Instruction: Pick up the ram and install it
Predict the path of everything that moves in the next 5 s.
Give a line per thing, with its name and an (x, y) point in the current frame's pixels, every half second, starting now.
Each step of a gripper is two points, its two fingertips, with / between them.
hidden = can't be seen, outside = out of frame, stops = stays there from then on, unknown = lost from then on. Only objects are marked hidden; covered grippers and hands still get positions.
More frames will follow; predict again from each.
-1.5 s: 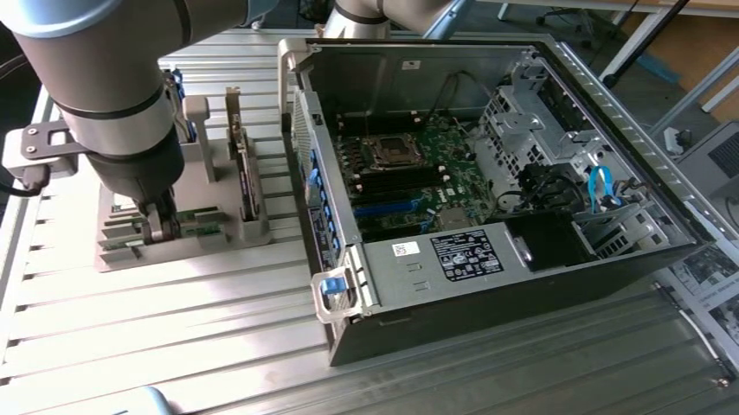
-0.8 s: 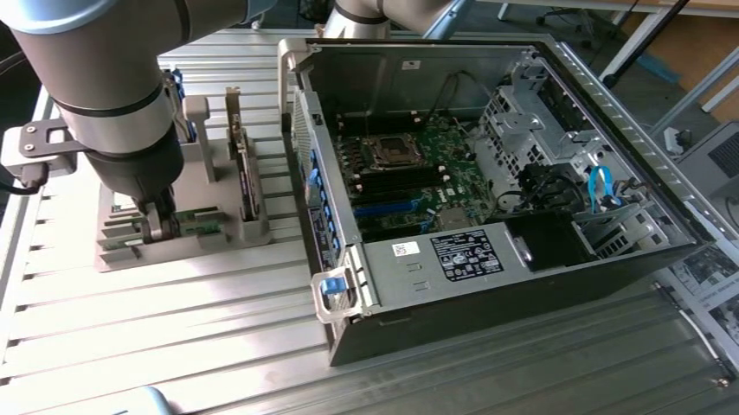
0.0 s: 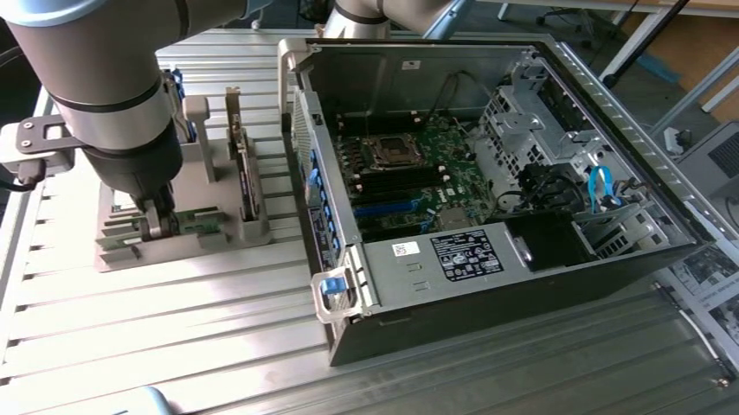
gripper: (166, 233)/(166, 235) (165, 231)/(166, 234) (165, 230)/(165, 232) (164, 228)/(164, 231) (163, 227)/(164, 229) (163, 225)/(163, 228) (162, 224)/(162, 227) (161, 222)/(162, 225) stops

